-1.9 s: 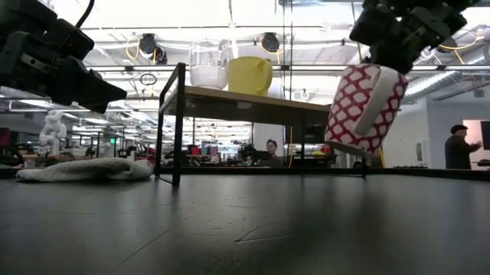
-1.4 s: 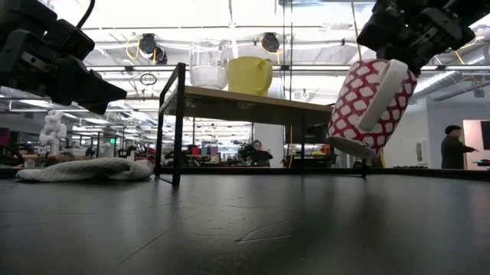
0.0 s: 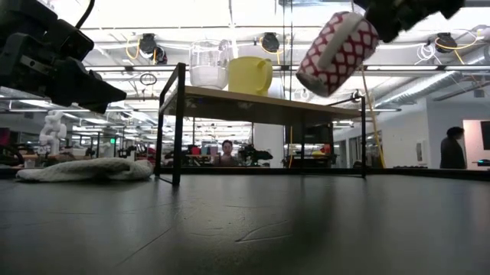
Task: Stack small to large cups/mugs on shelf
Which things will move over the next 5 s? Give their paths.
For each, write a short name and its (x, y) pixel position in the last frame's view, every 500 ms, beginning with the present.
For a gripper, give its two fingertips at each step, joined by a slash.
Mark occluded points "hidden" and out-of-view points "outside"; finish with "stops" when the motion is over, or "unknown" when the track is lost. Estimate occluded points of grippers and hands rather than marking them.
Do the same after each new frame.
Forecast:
red and white patterned mug: (337, 54) (327, 60) (320, 65) (317, 73) (317, 80) (318, 81) (321, 81) (322, 82) (321, 84) stops
right gripper: (355, 44)/(351, 47) (341, 45)/(338, 48) (331, 49)/(327, 51) (323, 57)/(319, 59) (322, 64)/(318, 66) (322, 66)/(318, 68) (324, 66)/(320, 68) (325, 68)/(321, 69) (322, 68)/(318, 69) (316, 68)/(312, 68) (311, 67)/(307, 67)

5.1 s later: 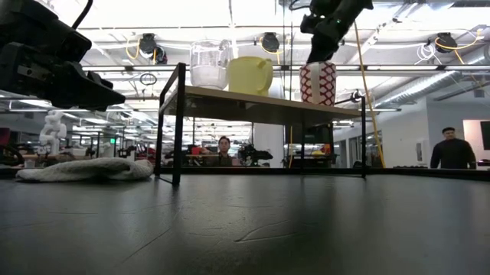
left gripper: (125, 97)/(123, 101) (125, 97)/(123, 101) (125, 98)/(123, 102) (124, 81)/(123, 86) (124, 69)/(122, 74) (121, 64)/(119, 68) (113, 58)/(111, 63) (111, 58)/(109, 63) (113, 67)/(111, 72) (117, 75)/(115, 79) (122, 94)/(120, 98)
right gripper: (310, 67)/(305, 66) (303, 31)/(305, 34) (341, 23)/(344, 24) (379, 38)/(382, 41) (403, 33)/(406, 36) (400, 37)/(402, 40) (383, 52)/(385, 55) (371, 65)/(374, 69) (377, 72)/(379, 76) (383, 76)/(384, 79) (384, 75)/(386, 79)

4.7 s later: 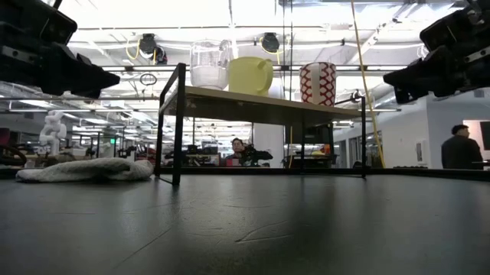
left gripper: (119, 77)/(118, 82) (121, 82)/(119, 86) (118, 53)/(116, 56) (110, 28)/(109, 33) (115, 32)/(114, 36) (119, 43)/(119, 47) (117, 55)/(116, 60) stops
right gripper: (383, 77)/(384, 81) (388, 70)/(389, 75) (398, 56)/(397, 66) (398, 44)/(399, 51) (393, 44)/(395, 49) (385, 55)/(387, 59) (386, 60)/(387, 63) stops

